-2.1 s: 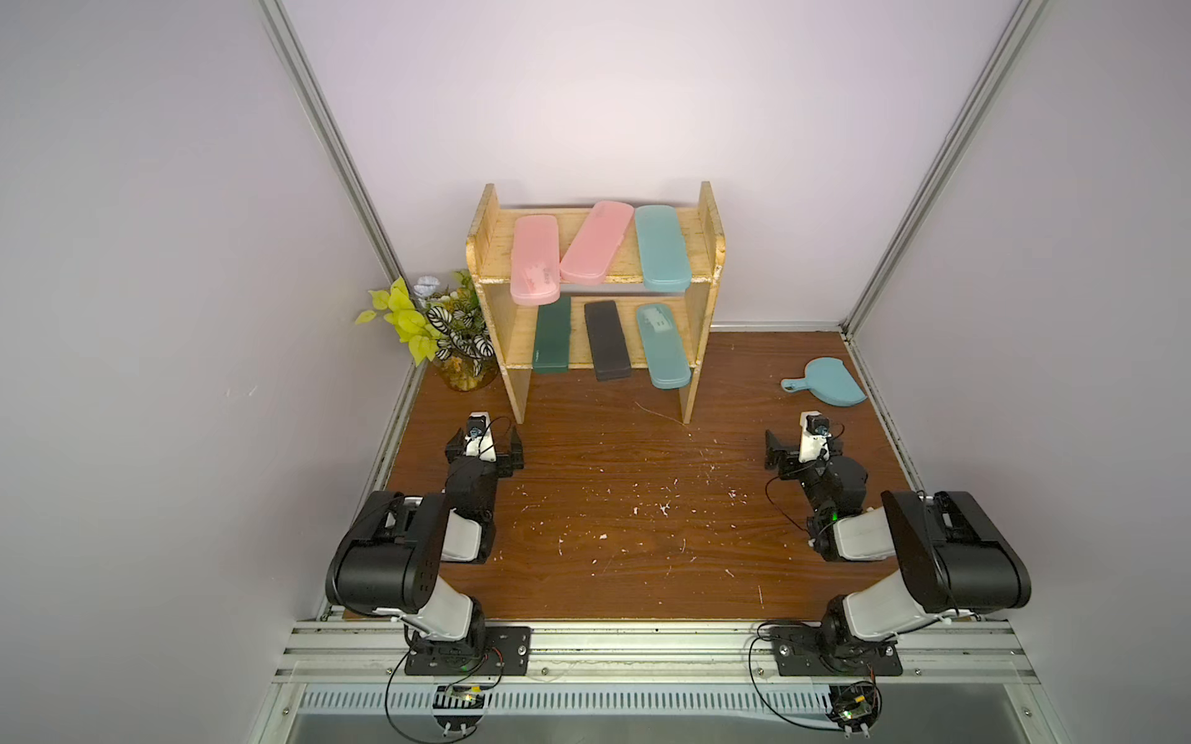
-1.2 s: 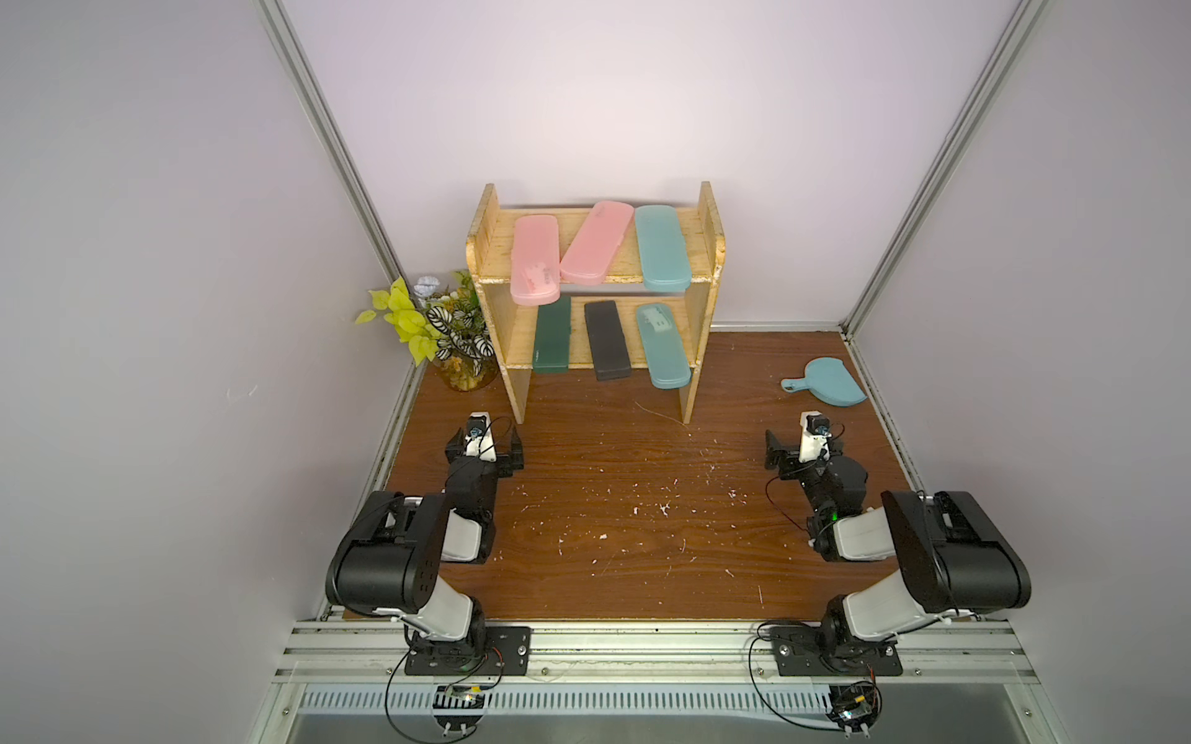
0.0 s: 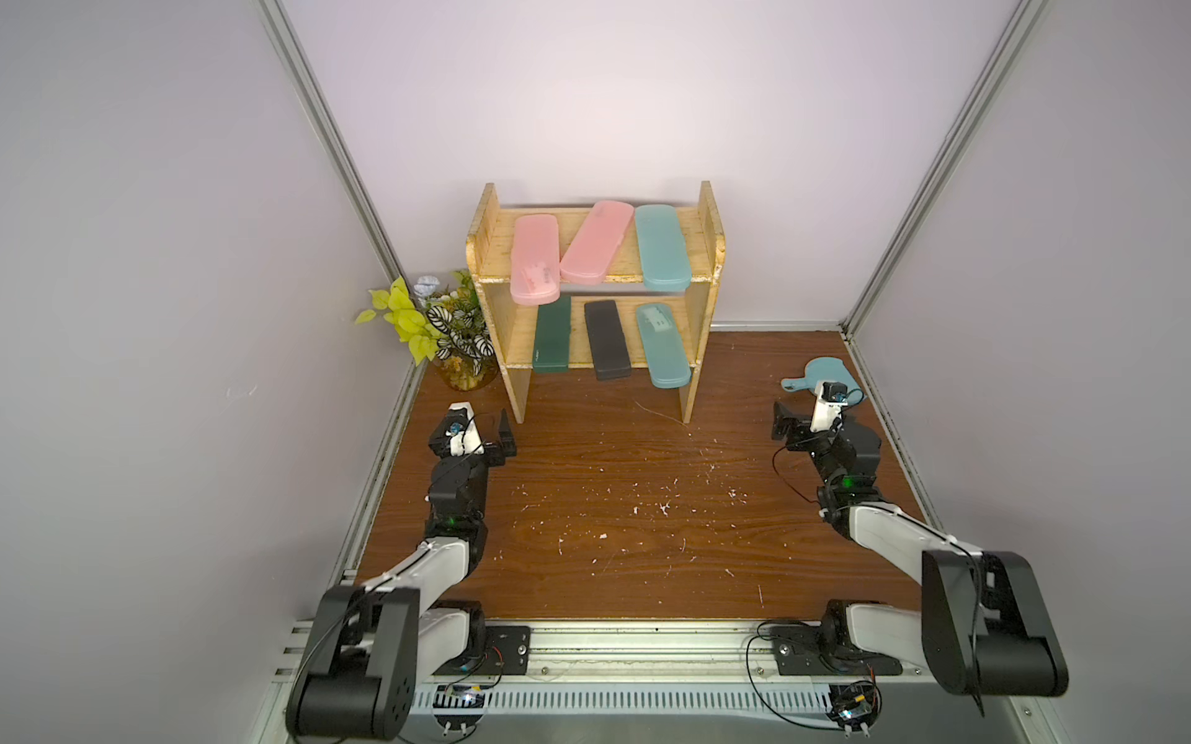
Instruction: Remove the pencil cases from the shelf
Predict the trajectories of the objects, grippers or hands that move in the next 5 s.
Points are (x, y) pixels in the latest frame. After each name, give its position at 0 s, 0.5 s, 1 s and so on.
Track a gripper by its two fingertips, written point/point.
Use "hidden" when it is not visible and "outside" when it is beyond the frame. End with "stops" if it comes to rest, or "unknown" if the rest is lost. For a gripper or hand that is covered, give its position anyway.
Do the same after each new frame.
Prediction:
pink pencil case with label: (536, 259) (536, 259) (536, 259) (536, 259) (536, 259) (536, 259) (536, 257) (536, 255) (530, 268) (535, 324) (557, 394)
robot's left gripper: (454, 416)/(502, 411) (457, 391)/(498, 373) (489, 364)/(503, 336) (501, 312)/(492, 277) (510, 312)/(502, 280) (519, 302)/(515, 277) (524, 294)/(523, 280) (523, 285)/(523, 281) (515, 299)/(514, 295) (512, 368)/(511, 365) (531, 436)/(530, 435)
robot's right gripper: (777, 403)/(821, 404) (772, 386)/(809, 397) (723, 385)/(751, 395) (696, 398)/(723, 406) (687, 409)/(715, 418) (694, 410)/(721, 421) (699, 411)/(724, 421) (703, 409)/(726, 418) (695, 407)/(715, 417) (678, 412)/(696, 419) (644, 430)/(656, 433)

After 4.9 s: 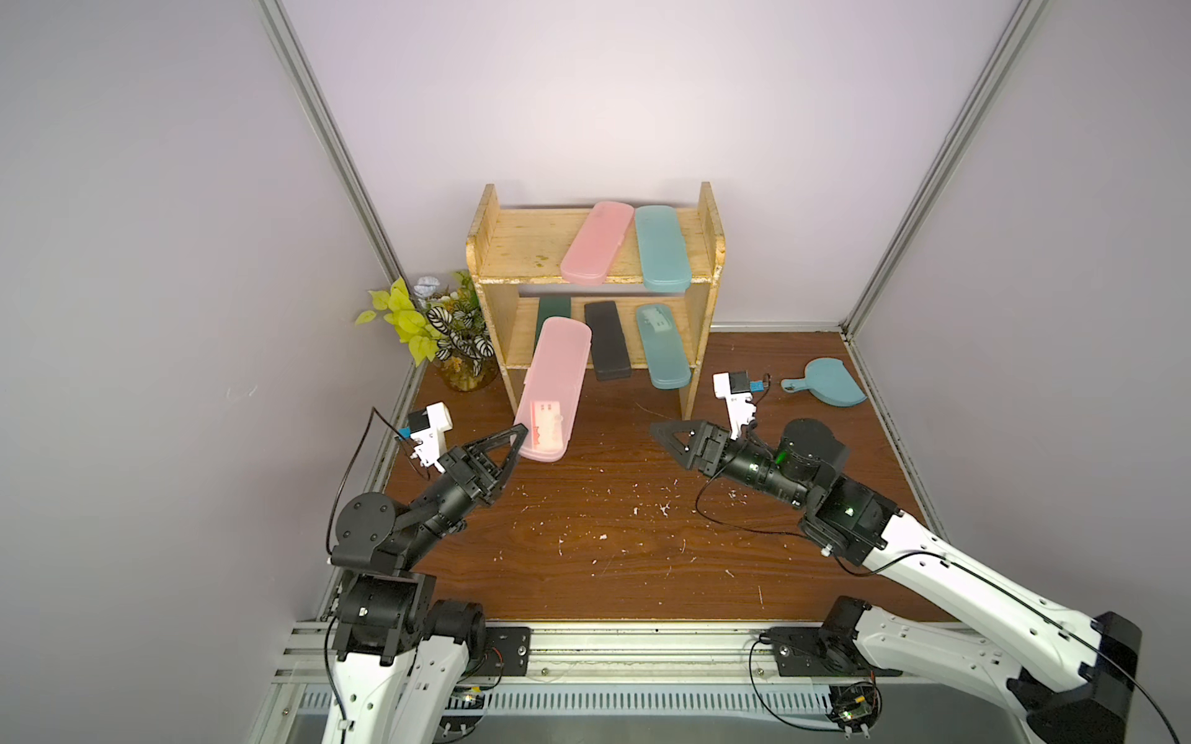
pink pencil case with label: (553, 387) (572, 419) (577, 423) (560, 408) (564, 415) (568, 418) (570, 415) (581, 450) (564, 493) (536, 490) (541, 500)
robot's left gripper: (526, 429)/(525, 427) (543, 456)/(542, 454) (547, 461)/(546, 459) (543, 455)/(542, 453) (544, 458)/(543, 456) (547, 460)/(545, 458) (546, 460)/(545, 458) (541, 473)/(542, 448) (499, 471)/(519, 440) (484, 462)/(511, 431) (484, 450)/(514, 420)
robot's right gripper: (652, 426)/(664, 429) (632, 445)/(644, 451) (607, 445)/(617, 452) (586, 427)/(594, 435) (597, 421)/(603, 428) (574, 416)/(581, 422) (571, 416)/(572, 419) (583, 453)/(587, 455) (562, 497)/(567, 499) (533, 492)/(538, 494) (539, 497)/(548, 502)

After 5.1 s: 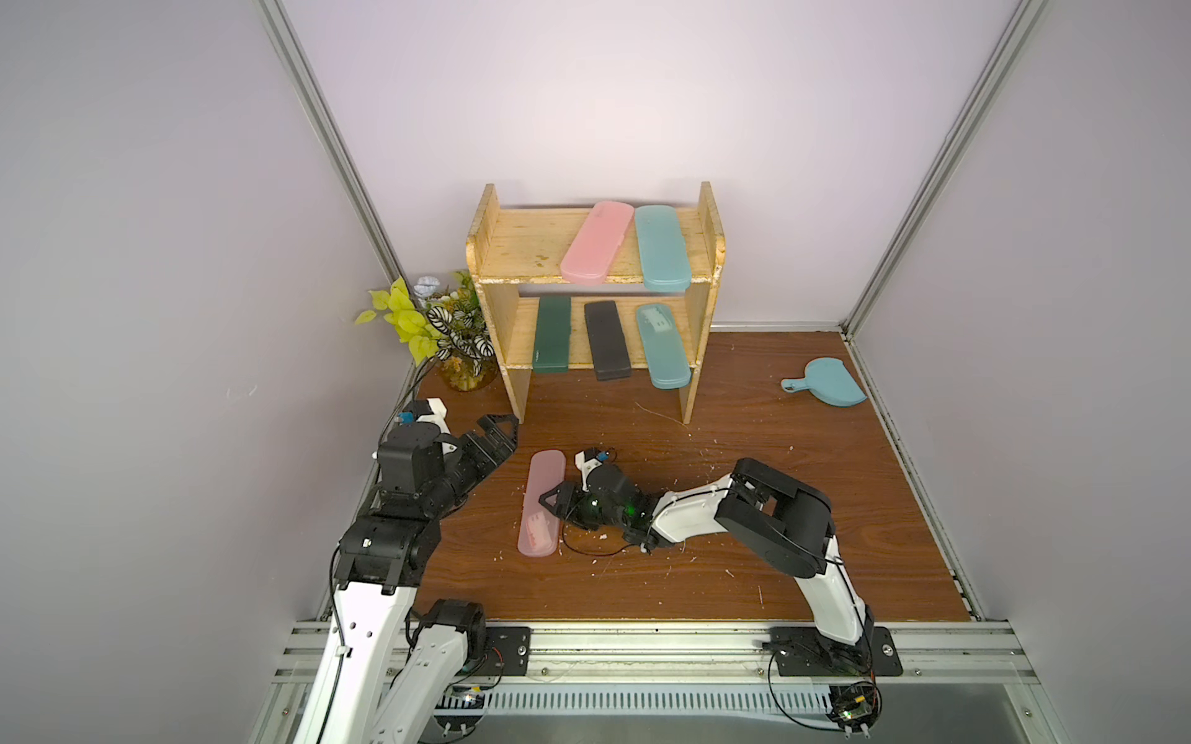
dark green pencil case: (553, 331) (553, 331) (553, 331) (553, 331) (553, 331) (553, 332) (552, 336) (551, 351) (557, 376) (568, 394) (569, 402)
robot's left gripper: (484, 447)/(515, 417) (504, 427)/(532, 398) (528, 401)/(541, 370) (538, 381)/(545, 355) (546, 367)/(550, 350) (546, 364)/(548, 354) (546, 361)/(548, 355) (542, 379)/(543, 373) (543, 416)/(543, 412) (547, 436)/(545, 432) (548, 445)/(546, 441)
robot's right gripper: (542, 498)/(554, 504) (573, 486)/(595, 497) (620, 465)/(648, 471) (660, 452)/(684, 458) (671, 449)/(696, 456) (673, 447)/(698, 454) (674, 453)/(698, 460) (668, 445)/(683, 451) (637, 427)/(643, 431) (589, 418)/(596, 425) (570, 409)/(575, 415)

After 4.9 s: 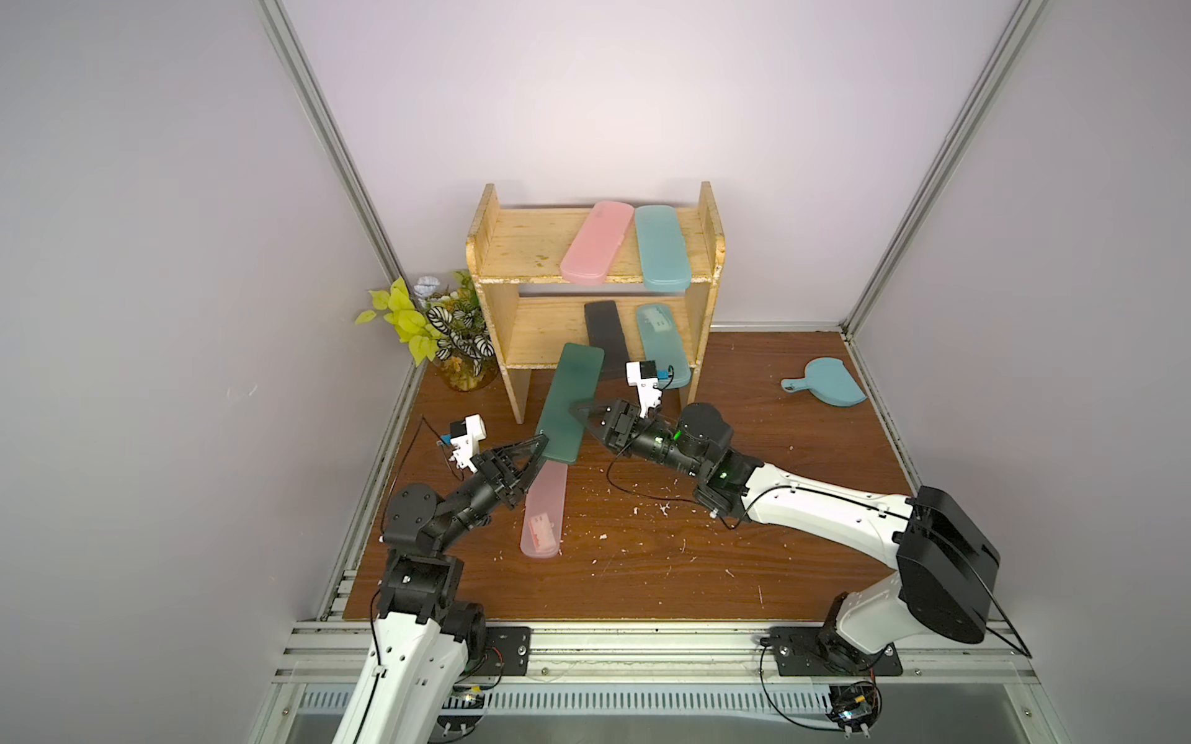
dark green pencil case: (569, 402) (572, 410) (596, 451) (608, 496) (591, 505) stops
robot's left gripper: (548, 443)/(546, 439) (549, 449)/(547, 442) (541, 473)/(544, 447) (523, 484)/(537, 454) (519, 486)/(533, 456) (519, 487)/(532, 457) (518, 487)/(531, 456) (517, 486)/(530, 456) (529, 461)/(542, 429) (562, 416)/(573, 386) (593, 385)/(604, 360)
robot's right gripper: (572, 408)/(578, 415) (572, 411)/(573, 416) (598, 458)/(602, 462) (609, 503)/(616, 507) (593, 511)/(600, 516) (579, 512)/(586, 517) (582, 509)/(588, 514) (582, 506)/(596, 516) (608, 487)/(636, 500) (686, 465)/(708, 476) (698, 457)/(726, 466)

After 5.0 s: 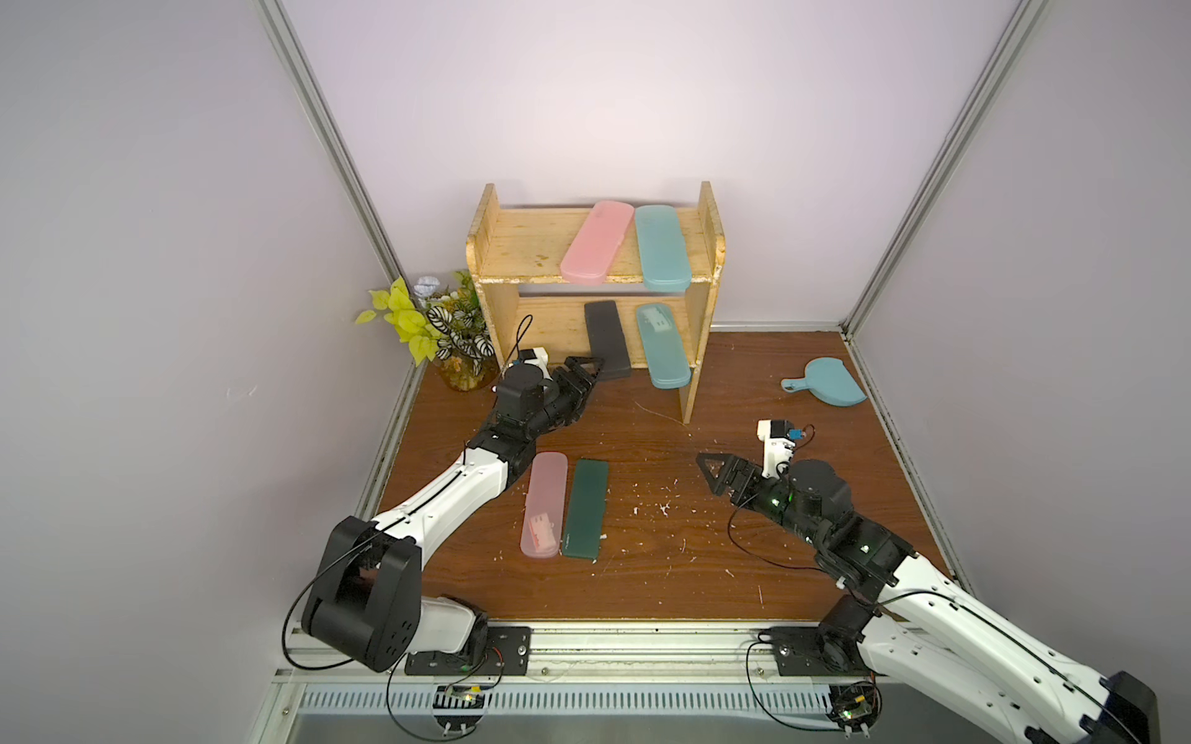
black pencil case: (607, 340) (607, 340) (610, 339) (608, 346) (607, 370) (608, 404) (613, 407) (615, 407) (622, 424) (641, 471) (641, 501)
robot's left gripper: (593, 385)/(604, 360) (601, 370)/(607, 355) (607, 366)/(609, 360) (604, 372)/(606, 366) (595, 403)/(596, 398) (592, 439)/(592, 436) (594, 447)/(594, 444) (595, 450)/(596, 447) (594, 456)/(595, 442) (567, 465)/(579, 442) (547, 474)/(562, 447)
robot's right gripper: (698, 457)/(726, 466) (699, 459)/(728, 467) (700, 458)/(728, 466) (695, 457)/(722, 465) (674, 438)/(691, 446) (641, 421)/(649, 428) (623, 423)/(629, 430) (623, 417)/(626, 422) (626, 426)/(628, 431) (646, 481)/(652, 485) (643, 504)/(650, 507)

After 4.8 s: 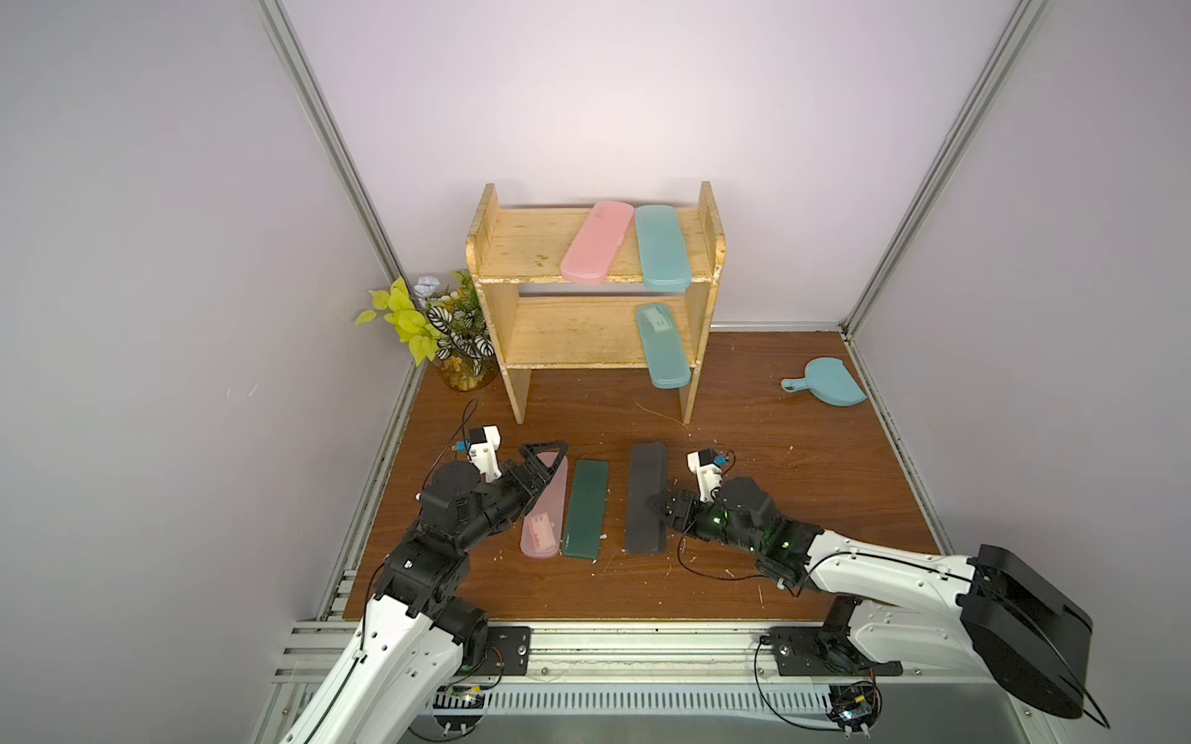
black pencil case: (646, 497) (635, 506) (622, 509) stops
robot's left gripper: (551, 471)/(567, 445) (544, 477)/(560, 450) (541, 479)/(556, 451) (539, 480)/(554, 452) (546, 469)/(561, 441) (577, 438)/(591, 409) (630, 414)/(643, 388) (652, 385)/(661, 365) (665, 376)/(669, 367) (665, 370)/(667, 367) (648, 390)/(648, 387)
robot's right gripper: (648, 502)/(655, 505) (637, 508)/(644, 512) (623, 512)/(630, 517) (614, 511)/(624, 517) (619, 501)/(640, 512) (669, 471)/(699, 484) (695, 464)/(724, 470) (708, 460)/(737, 464) (716, 453)/(748, 457) (719, 451)/(750, 457) (706, 448)/(724, 455)

